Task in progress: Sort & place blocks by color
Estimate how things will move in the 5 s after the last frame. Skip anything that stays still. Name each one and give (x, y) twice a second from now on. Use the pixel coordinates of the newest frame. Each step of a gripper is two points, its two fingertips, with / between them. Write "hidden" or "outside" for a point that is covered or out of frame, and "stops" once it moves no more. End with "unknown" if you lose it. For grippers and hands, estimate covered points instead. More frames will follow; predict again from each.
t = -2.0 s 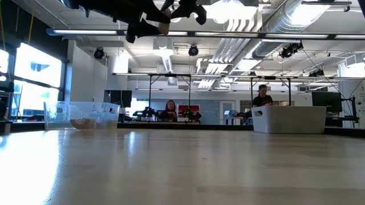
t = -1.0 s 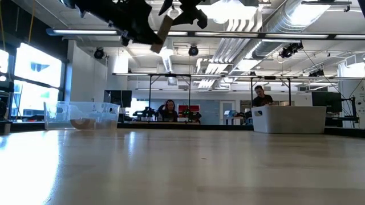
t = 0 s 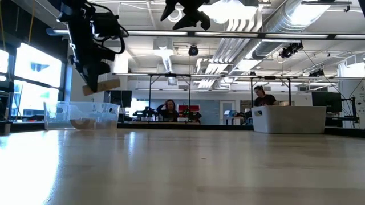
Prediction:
natural wooden block: (102, 87) (88, 104) (74, 120) (64, 124) stops
robot's left gripper: (93, 88)/(94, 88) (86, 97)/(87, 98) (81, 102)/(85, 105) (81, 96)/(87, 99) (77, 86)/(86, 85) (51, 71)/(64, 69) (25, 60)/(43, 56) outside/(3, 50) outside outside outside
robot's right gripper: (162, 20)/(172, 28) (159, 18)/(169, 27) (159, 20)/(169, 28) (158, 19)/(168, 27) (164, 18)/(175, 26) (168, 17)/(177, 25) (172, 22)/(180, 30) (179, 29)/(187, 36) (184, 33)/(192, 40) stops

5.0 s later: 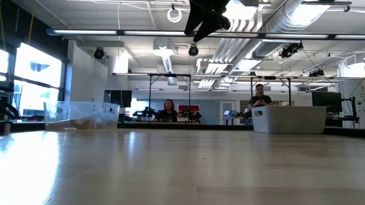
robot's left gripper: outside outside outside (30, 77)/(38, 67) (110, 26)/(113, 13) outside outside outside outside outside outside
robot's right gripper: (186, 35)/(194, 41) (186, 35)/(194, 42) (185, 32)/(192, 40) (185, 17)/(189, 29) outside outside outside outside outside outside outside

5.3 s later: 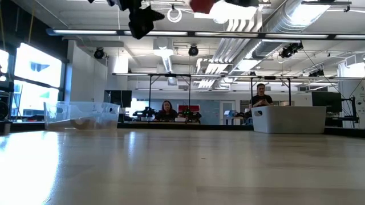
red block: (203, 4) (279, 12) hidden hidden hidden hidden hidden hidden hidden hidden hidden
robot's left gripper: (167, 17)/outside (167, 30)/(165, 14) (169, 30)/(168, 16) (167, 23)/(167, 10) (137, 19)/(135, 5) (110, 11)/outside (96, 5)/outside (94, 24)/(86, 7) (98, 48)/(93, 34) (101, 54)/(96, 42) (101, 54)/(96, 41)
robot's right gripper: outside (274, 19)/(275, 20) outside outside outside outside outside outside outside outside outside

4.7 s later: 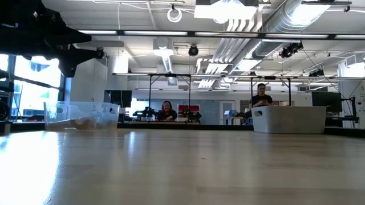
robot's right gripper: outside outside outside outside outside (300, 26)/(293, 35) (290, 50)/(284, 58) (286, 57)/(280, 64) (280, 61)/(277, 67) stops

